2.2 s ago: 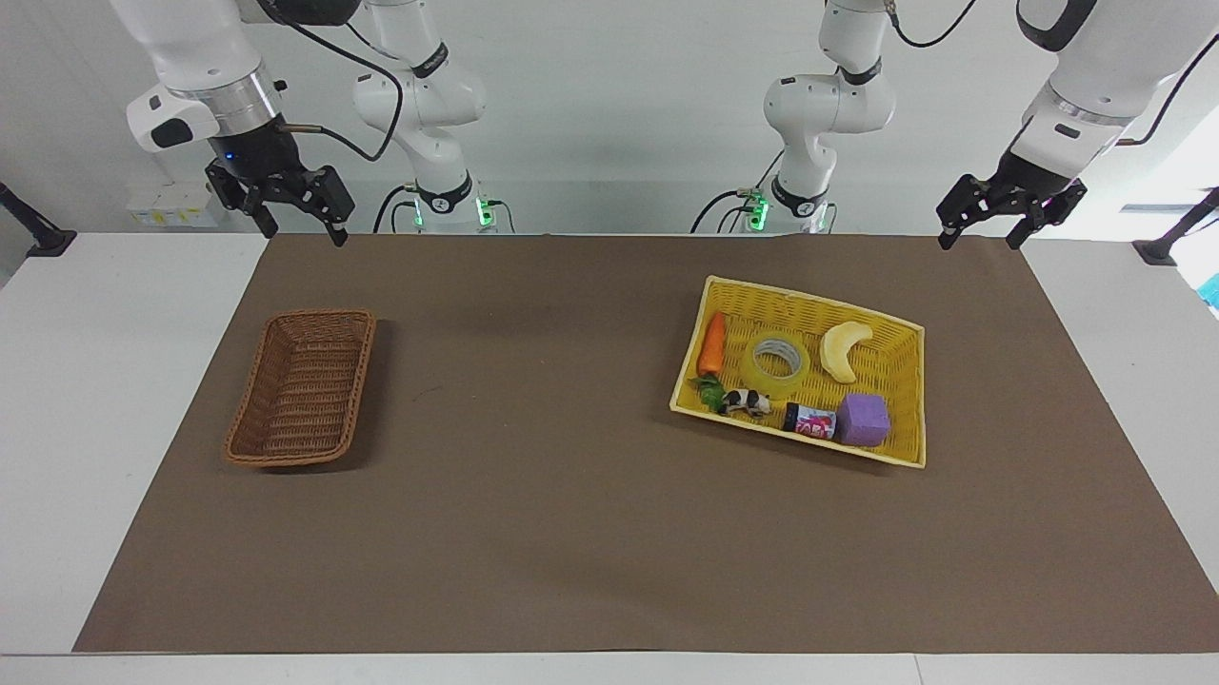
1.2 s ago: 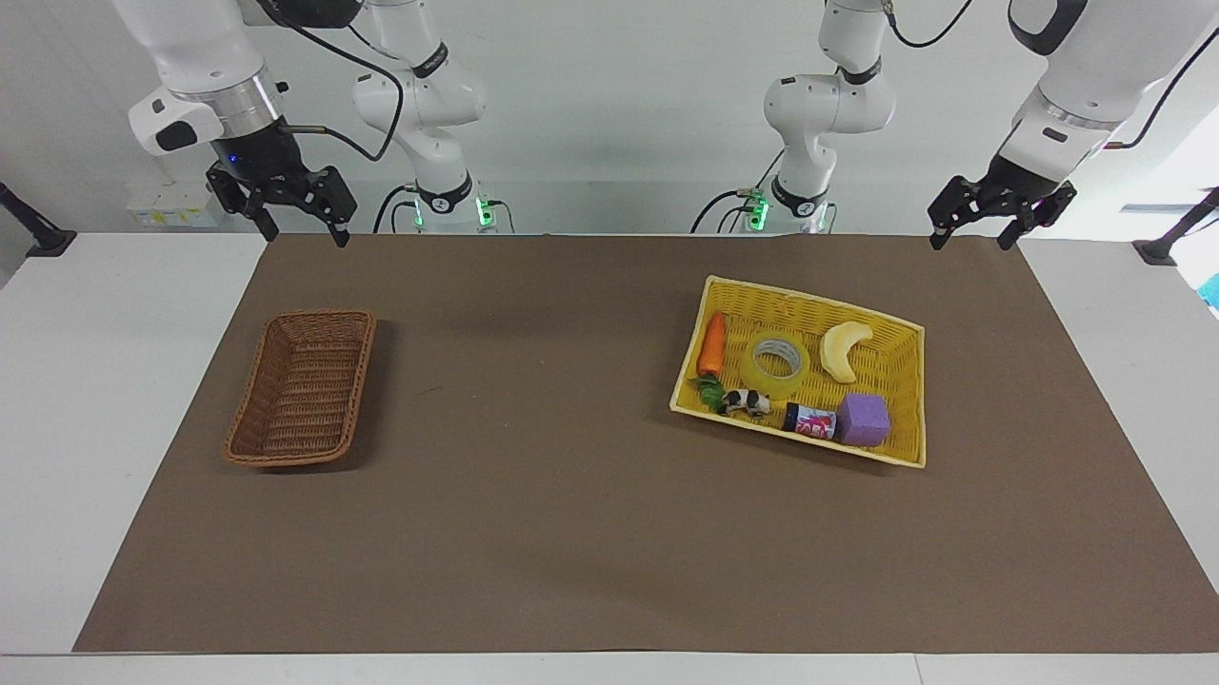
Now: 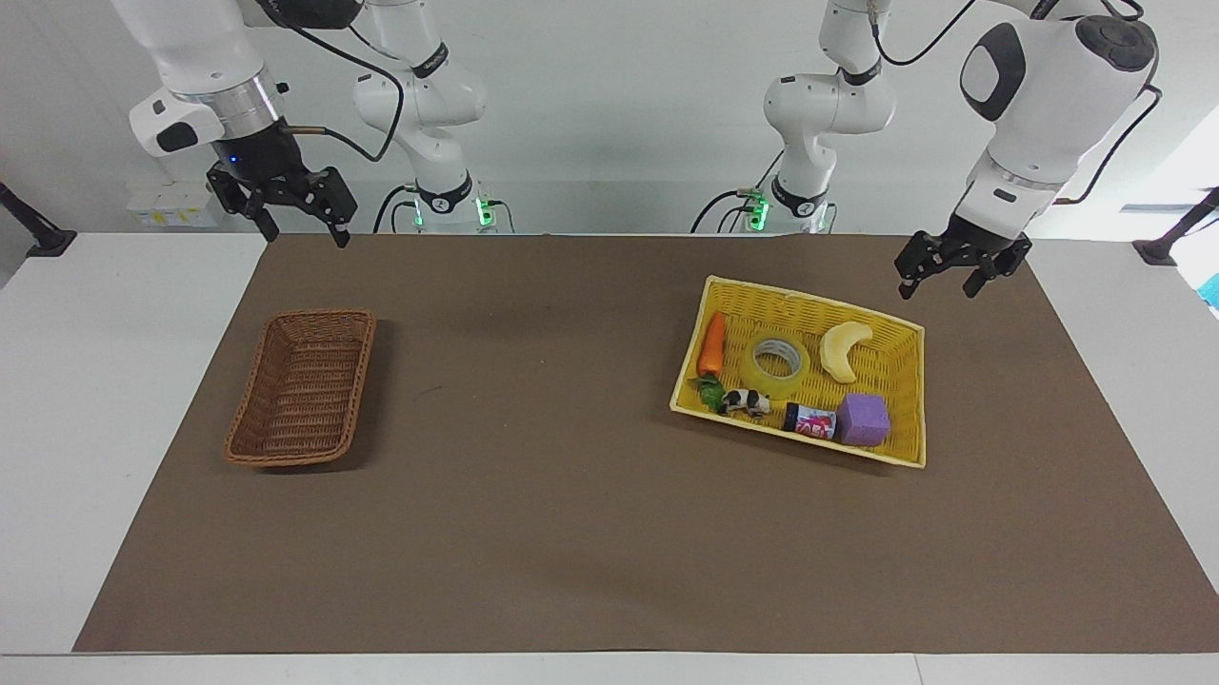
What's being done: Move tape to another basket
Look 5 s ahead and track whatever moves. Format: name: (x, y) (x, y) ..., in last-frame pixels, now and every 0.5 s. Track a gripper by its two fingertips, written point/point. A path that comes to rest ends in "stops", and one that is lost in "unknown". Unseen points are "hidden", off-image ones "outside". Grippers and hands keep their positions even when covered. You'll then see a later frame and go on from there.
yellow tape roll: (775, 362) (775, 362) (775, 362) (778, 363) (777, 361) (774, 361) (780, 349) (786, 321) (751, 303) (651, 284) (593, 272)
robot's left gripper: (908, 295)/(968, 292) (866, 325)/(923, 326) (806, 352)/(860, 356) (771, 364)/(820, 370) (781, 369)/(804, 371) (789, 370)/(801, 371) (802, 362)/(814, 362) (803, 318)/(815, 317) (729, 307)/(740, 306) (641, 294)/(652, 295) (595, 281)/(607, 282)
robot's right gripper: (276, 236)/(343, 242) (276, 236)/(342, 242) (276, 237)/(342, 242) (276, 236)/(342, 242) (276, 237)/(342, 242) (276, 237)/(342, 242) (282, 237)/(349, 241) (345, 237)/(410, 231) (447, 229)/(506, 211) (513, 240)/(566, 216) (525, 242)/(573, 216)

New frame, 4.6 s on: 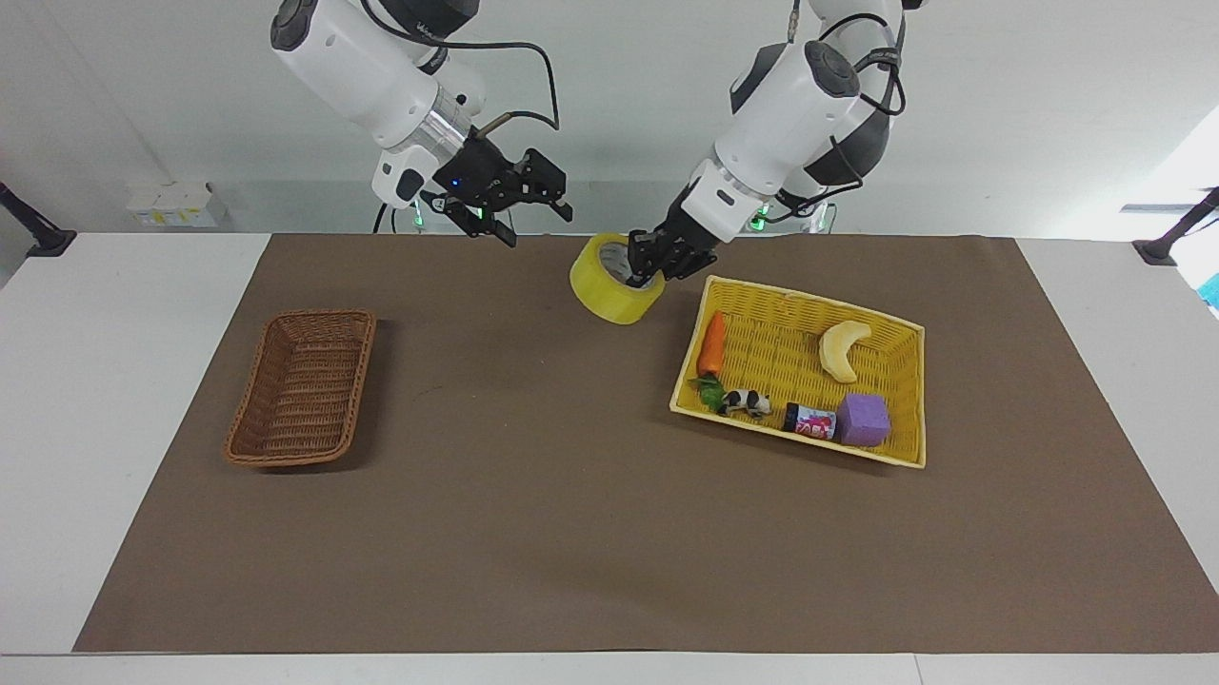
yellow tape roll: (617, 278) (584, 269) (575, 267) (557, 259) (538, 252) (539, 249) (524, 250) (447, 261) (371, 287) (312, 340) (312, 352)
robot's left gripper: (620, 290)/(632, 291) (591, 280)/(603, 281) (580, 277)/(592, 278) (562, 266)/(573, 267) (553, 253)/(566, 256) (558, 229)/(604, 241) (607, 257)/(651, 264) (725, 305)/(774, 307) (856, 332)/(913, 332) (944, 331)/(1002, 332) (953, 318)/(1015, 319)
robot's right gripper: (520, 239)/(570, 214) (519, 245)/(566, 220) (517, 246)/(564, 221) (521, 250)/(556, 231) (537, 247)/(544, 243) (539, 246)/(539, 246) (528, 250)/(528, 250) (489, 259)/(489, 259) (367, 280)/(367, 280) (316, 346)/(316, 346) (318, 366)/(318, 366)

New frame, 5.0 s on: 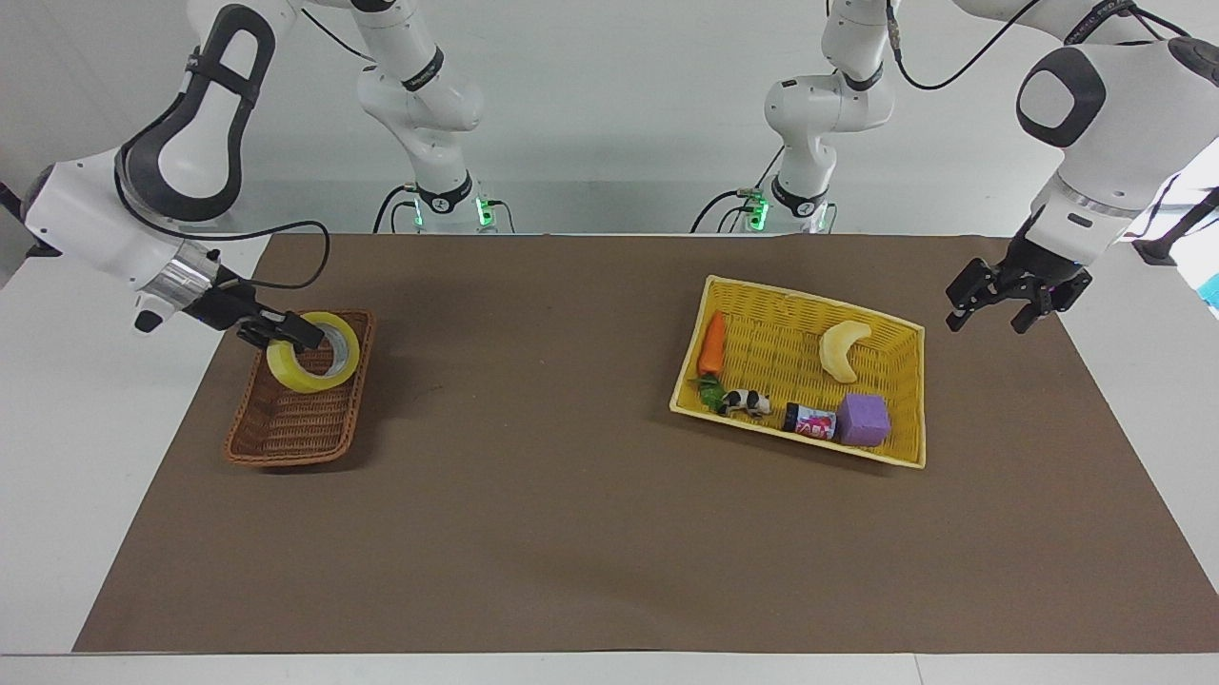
yellow tape roll: (312, 352) (311, 369) (310, 373) (310, 376) (309, 381) stops
robot's left gripper: (953, 314)/(1016, 316) (959, 287)/(1025, 288) (955, 269)/(1020, 270) (955, 268)/(1020, 270) (960, 266)/(1025, 267) stops
robot's right gripper: (317, 367)/(317, 367) (315, 374)/(315, 374) (317, 376)/(319, 376) (301, 377)/(323, 376) (280, 382)/(306, 377) (248, 390)/(283, 379) (222, 395)/(278, 384) (260, 362)/(321, 361) (334, 322)/(393, 327) (295, 256)/(358, 262) (271, 204)/(332, 212)

